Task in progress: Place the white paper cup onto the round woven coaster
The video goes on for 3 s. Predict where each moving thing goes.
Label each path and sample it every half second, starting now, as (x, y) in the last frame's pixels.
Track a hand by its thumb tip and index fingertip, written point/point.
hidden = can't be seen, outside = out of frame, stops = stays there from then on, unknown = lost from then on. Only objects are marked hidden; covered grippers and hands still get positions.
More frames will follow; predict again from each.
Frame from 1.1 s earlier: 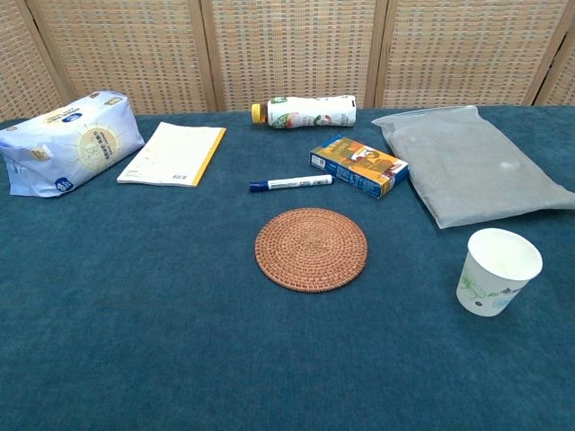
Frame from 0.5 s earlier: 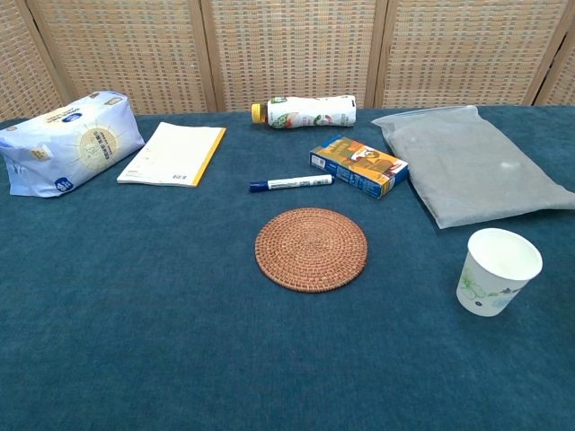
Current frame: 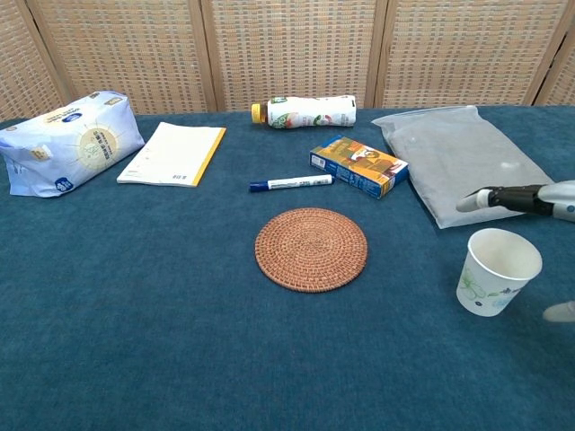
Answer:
white paper cup: (497, 271) (514, 281) (447, 216) (342, 199) (313, 218) (313, 213) (313, 213)
robot hand: (545, 314)/(458, 207) (526, 305)/(484, 256) (456, 237)/(425, 184) (349, 215)/(327, 169) (318, 234)/(295, 182) (338, 217)/(293, 135) (430, 174)/(370, 77)

